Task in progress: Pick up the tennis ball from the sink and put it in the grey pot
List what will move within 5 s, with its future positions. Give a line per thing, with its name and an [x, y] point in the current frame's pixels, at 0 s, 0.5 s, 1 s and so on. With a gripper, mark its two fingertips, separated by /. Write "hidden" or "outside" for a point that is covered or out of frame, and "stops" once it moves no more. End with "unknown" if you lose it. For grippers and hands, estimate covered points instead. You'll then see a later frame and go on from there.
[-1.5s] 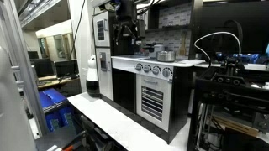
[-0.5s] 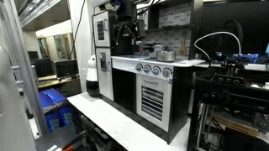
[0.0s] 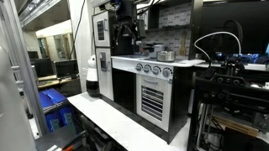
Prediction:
black two-finger gripper: [116, 43]/[136, 42] [115, 41]/[134, 39] [114, 39]/[132, 37] [114, 38]/[131, 36] [117, 42]/[133, 40] [118, 44]/[133, 43] [118, 44]/[133, 43] [118, 44]/[133, 43] [118, 45]/[133, 44] [119, 47]/[133, 46] [120, 49]/[134, 48]

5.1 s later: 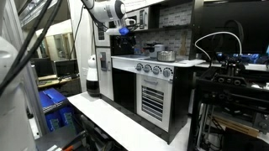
black two-finger gripper: [121, 49]/[134, 48] [122, 52]/[135, 51] [124, 55]/[135, 54] [126, 58]/[136, 57] [127, 61]/[136, 60] [128, 62]/[137, 61] [127, 61]/[137, 60] [127, 61]/[137, 60] [128, 62]/[137, 61] [129, 62]/[136, 62] [129, 61]/[135, 60]

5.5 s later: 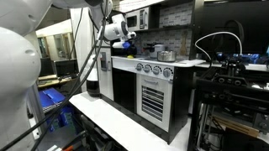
yellow tennis ball: [130, 58] [131, 53] [129, 48] [125, 45] [121, 42] [120, 40] [127, 38] [137, 37] [146, 37] [155, 37] [159, 40]
black two-finger gripper: [128, 58]/[134, 57] [127, 52]/[134, 51] [126, 48]/[133, 47] [122, 44]/[130, 43] [117, 41]/[126, 41] [116, 39]/[125, 38] [122, 37]/[132, 36] [132, 36]/[143, 36] [141, 35]/[152, 35] [149, 36]/[161, 35] [153, 39]/[165, 38]

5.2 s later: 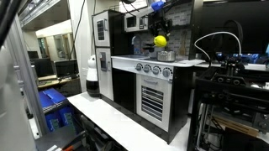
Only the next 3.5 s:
yellow tennis ball: [160, 41] [162, 45] [164, 48] [165, 51] [164, 52] [166, 55] stops
black two-finger gripper: [155, 40]/[166, 39] [157, 44]/[168, 42] [159, 47]/[170, 46] [160, 50]/[171, 49] [159, 51]/[171, 49] [159, 49]/[173, 48] [150, 39]/[165, 36] [141, 28]/[156, 24]

